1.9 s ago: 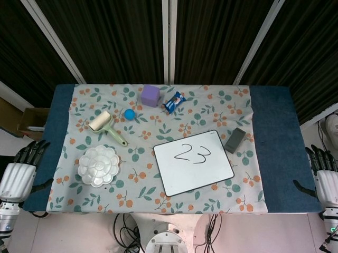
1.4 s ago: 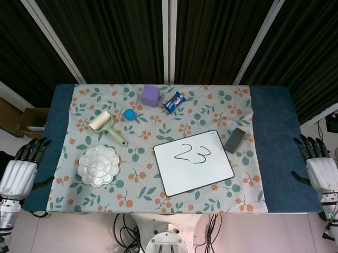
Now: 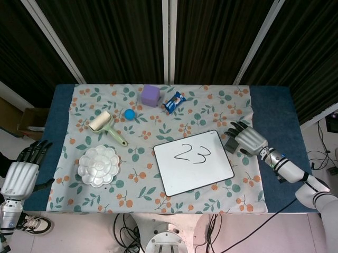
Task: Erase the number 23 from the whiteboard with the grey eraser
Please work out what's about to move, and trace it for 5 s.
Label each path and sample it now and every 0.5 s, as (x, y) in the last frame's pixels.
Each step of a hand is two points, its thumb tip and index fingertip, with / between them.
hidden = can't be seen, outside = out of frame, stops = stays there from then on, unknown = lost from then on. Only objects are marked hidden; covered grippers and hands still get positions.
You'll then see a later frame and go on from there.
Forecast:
grey eraser: (235, 140) (235, 140) (235, 141) (236, 141) (235, 141) (229, 141) (218, 151) (208, 164) (204, 162) (188, 155) (175, 148)
left robot hand: (54, 179)/(52, 143) (53, 179)/(51, 143) (54, 179)/(52, 143) (54, 179)/(52, 143) (54, 179)/(52, 143) (53, 179)/(51, 143) (51, 179)/(48, 143) (49, 180)/(45, 143) (46, 180)/(41, 143) (43, 179)/(37, 143) (42, 179)/(36, 142)
right robot hand: (240, 150)/(224, 133) (238, 150)/(227, 138) (237, 149)/(227, 139) (237, 150)/(227, 139) (237, 149)/(227, 138) (231, 150)/(220, 139) (220, 160)/(208, 149) (210, 172)/(197, 162) (206, 170)/(192, 160) (190, 163)/(176, 154) (177, 157)/(162, 147)

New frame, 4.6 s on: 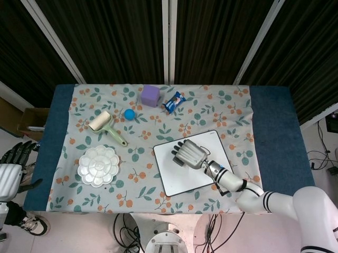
grey eraser: (184, 153) (172, 147) (193, 144) (213, 159) (214, 159) (199, 149) (186, 140) (189, 140) (209, 151) (221, 156) (237, 141)
left robot hand: (42, 179)/(36, 143) (42, 179)/(35, 142) (46, 180)/(42, 143) (49, 180)/(45, 144) (50, 180)/(47, 144) (47, 180)/(45, 144) (45, 180)/(43, 143) (46, 180)/(44, 144) (50, 181)/(48, 145) (52, 182)/(50, 146) (53, 181)/(52, 145)
right robot hand: (186, 162)/(172, 152) (175, 156)/(159, 145) (194, 153)/(180, 141) (214, 168)/(201, 156) (214, 168)/(202, 155) (199, 158)/(188, 144) (186, 149)/(175, 135) (188, 149)/(178, 136) (209, 160)/(198, 148) (221, 165)/(210, 152) (236, 150)/(228, 135)

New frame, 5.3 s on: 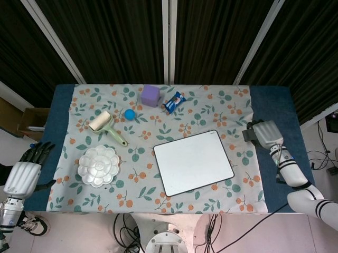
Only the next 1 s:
grey eraser: (256, 133) (250, 137) (249, 138)
right robot hand: (253, 142)/(248, 126) (248, 147)/(242, 130) (256, 149)/(249, 120)

